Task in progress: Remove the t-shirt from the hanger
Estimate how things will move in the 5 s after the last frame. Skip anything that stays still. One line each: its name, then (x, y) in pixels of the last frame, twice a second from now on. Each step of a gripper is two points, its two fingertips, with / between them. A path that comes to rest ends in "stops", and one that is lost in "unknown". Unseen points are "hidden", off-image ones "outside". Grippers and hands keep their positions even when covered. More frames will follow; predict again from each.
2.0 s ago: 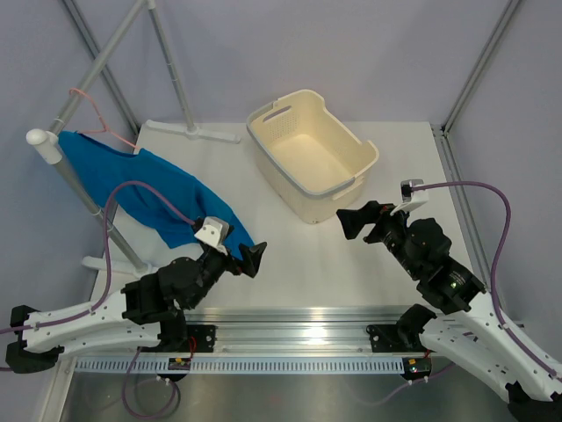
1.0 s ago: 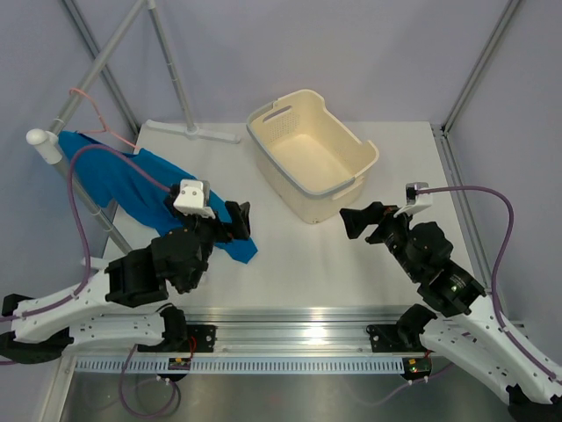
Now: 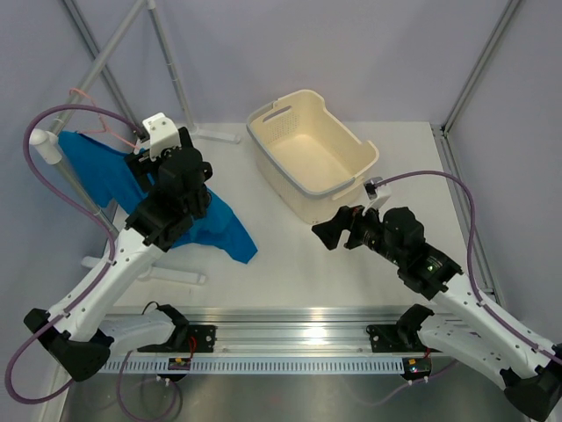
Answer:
blue t-shirt: (155, 193) (155, 193) (160, 192) (172, 188) (188, 195) (209, 186) (214, 210) (240, 249) (253, 262) (258, 268) (260, 267)
pink wire hanger: (112, 145) (112, 145) (121, 135) (122, 120) (148, 112) (195, 127) (214, 140) (253, 204) (272, 223) (282, 230) (291, 228)
robot's left gripper: (138, 163)/(170, 147) (137, 161)/(162, 147) (143, 157)/(144, 157) (140, 145)/(141, 144) (157, 139)/(159, 139) (192, 147)/(194, 147) (195, 167)/(196, 167) (223, 227)/(223, 228) (245, 237)/(245, 238) (250, 242)/(251, 243) (250, 233)/(256, 246)
robot's right gripper: (314, 227)/(337, 220) (310, 230)/(332, 222) (309, 230)/(331, 222) (307, 232)/(328, 223) (305, 236)/(326, 225) (306, 238)/(327, 226) (325, 221)/(347, 205) (348, 200)/(360, 175) (279, 197)/(301, 180) (261, 196)/(273, 189) (272, 191)/(274, 190)

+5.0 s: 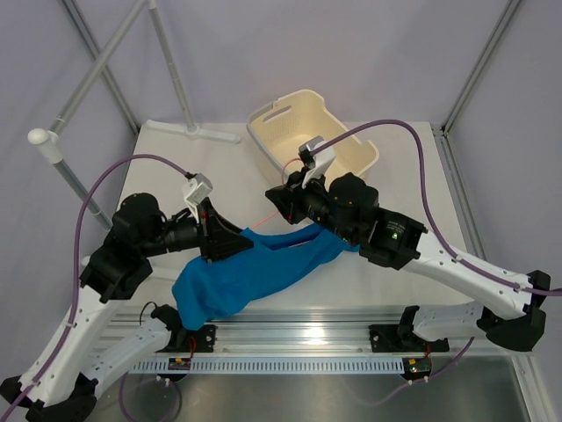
blue t-shirt: (258, 267) (291, 261) (306, 266) (316, 271) (326, 277) (324, 272) (320, 268) (305, 248) (285, 246) (270, 261) (270, 264)
pink wire hanger: (288, 229) (338, 225) (356, 230) (365, 237) (373, 244) (388, 244) (401, 244) (420, 261) (446, 274) (438, 271) (427, 271)
robot's left gripper: (251, 236)/(254, 243) (234, 235)/(241, 268) (238, 239)/(246, 266) (234, 227)/(250, 252) (251, 238)/(252, 240) (233, 216)/(233, 216) (226, 202)/(226, 202) (211, 202)/(212, 202) (221, 205)/(221, 205) (209, 201)/(210, 201) (218, 210)/(245, 212)
robot's right gripper: (269, 191)/(271, 190) (319, 190)/(321, 189) (357, 189)/(359, 188) (353, 192)/(354, 192) (355, 202)/(356, 202) (408, 201)/(409, 201) (430, 215)/(430, 214) (463, 225)/(463, 225) (454, 219)/(454, 219) (444, 214)/(444, 214) (437, 217)/(437, 217)

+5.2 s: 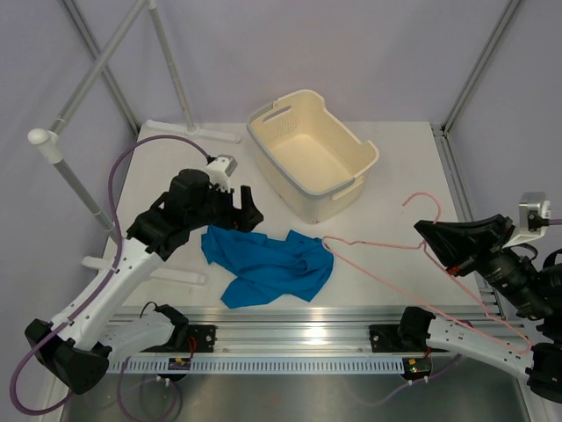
pink wire hanger: (423, 271) (379, 269) (354, 269) (356, 272) (362, 262) (351, 231) (313, 206) (308, 208) (313, 233) (309, 254) (306, 258)
robot's left gripper: (237, 210)/(263, 217) (298, 235)/(300, 266) (283, 215)/(294, 248) (306, 239)/(309, 269) (299, 232)/(306, 265) (275, 212)/(294, 237) (275, 219)/(294, 241) (260, 226)/(274, 253) (241, 216)/(255, 250) (273, 234)/(279, 254) (279, 253)/(279, 254)
robot's right gripper: (416, 220)/(416, 220) (333, 232)/(333, 232) (340, 219)/(340, 218) (330, 230)/(331, 230) (334, 226)/(334, 225) (346, 167)/(347, 167) (313, 149)/(313, 149) (288, 147)/(289, 147) (302, 184)/(302, 183) (284, 213)/(284, 213) (284, 212)/(284, 212)

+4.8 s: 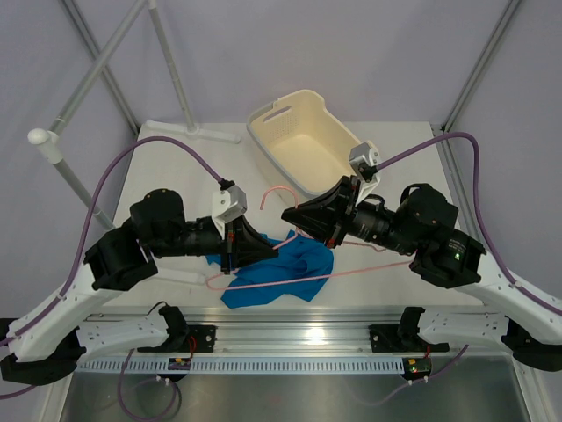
pink wire hanger: (306, 255) (304, 263) (297, 271) (291, 274) (292, 276) (297, 255) (262, 210) (211, 167) (159, 136) (133, 125) (126, 127)
robot's left gripper: (279, 251)/(279, 253) (276, 262)/(276, 263) (272, 268)/(272, 268) (267, 270)/(267, 271) (267, 272)/(267, 273) (260, 239)/(265, 279) (194, 193)/(208, 227) (174, 201)/(174, 248) (140, 223)/(122, 286) (152, 232)/(132, 296) (156, 235)/(139, 298)
robot's right gripper: (284, 212)/(284, 211) (282, 244)/(293, 215) (315, 284)/(315, 254) (327, 289)/(328, 271) (341, 284)/(341, 284) (342, 268)/(342, 268) (311, 227)/(311, 227) (241, 176)/(241, 176) (192, 153)/(192, 153) (165, 139)/(165, 139) (159, 151)/(159, 151)

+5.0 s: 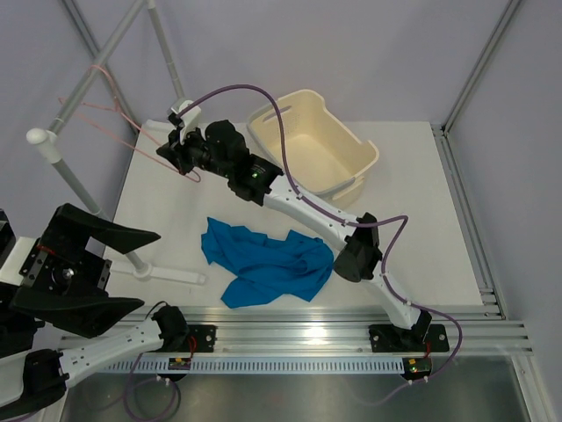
blue t-shirt: (270, 265) (270, 265) (270, 265) (270, 265) (270, 265) (270, 265) (270, 265) (272, 260) (286, 258) (323, 156) (314, 121)
pink wire hanger: (126, 127) (127, 123) (119, 117) (121, 131) (121, 129) (125, 131) stops
robot's left gripper: (156, 235)/(139, 298) (167, 237)/(155, 296) (163, 239)/(150, 299) (161, 240)/(148, 301) (167, 222)/(169, 274) (250, 214)/(277, 235) (260, 260)/(287, 273) (265, 259)/(285, 267) (286, 262)/(289, 263) (302, 145)/(306, 147) (308, 105)/(312, 106)
robot's right gripper: (159, 151)/(159, 151) (159, 145)/(159, 145) (152, 139)/(152, 139) (153, 151)/(153, 151) (170, 175)/(194, 155) (328, 148)/(364, 140) (358, 201)/(390, 194) (360, 211)/(391, 202) (362, 213)/(392, 203) (363, 219)/(391, 208) (368, 223)/(395, 212)

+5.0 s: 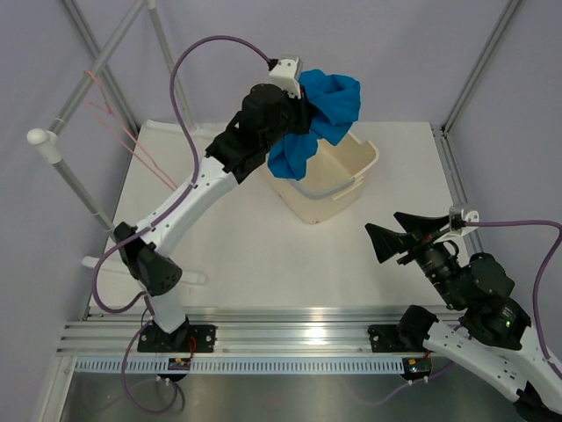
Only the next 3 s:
blue t-shirt: (314, 120) (320, 126) (313, 140) (315, 164) (315, 169) stops
robot's left gripper: (309, 107)/(313, 107) (313, 118)/(316, 119) (299, 135)/(305, 135) (278, 125)/(307, 127) (291, 198)/(317, 215) (271, 219)/(294, 242) (267, 218)/(291, 241)
robot's right gripper: (368, 223)/(395, 212) (360, 225)/(386, 213) (361, 225)/(387, 213) (352, 220)/(380, 210) (332, 218)/(361, 211) (331, 216)/(361, 211) (338, 214)/(368, 210)

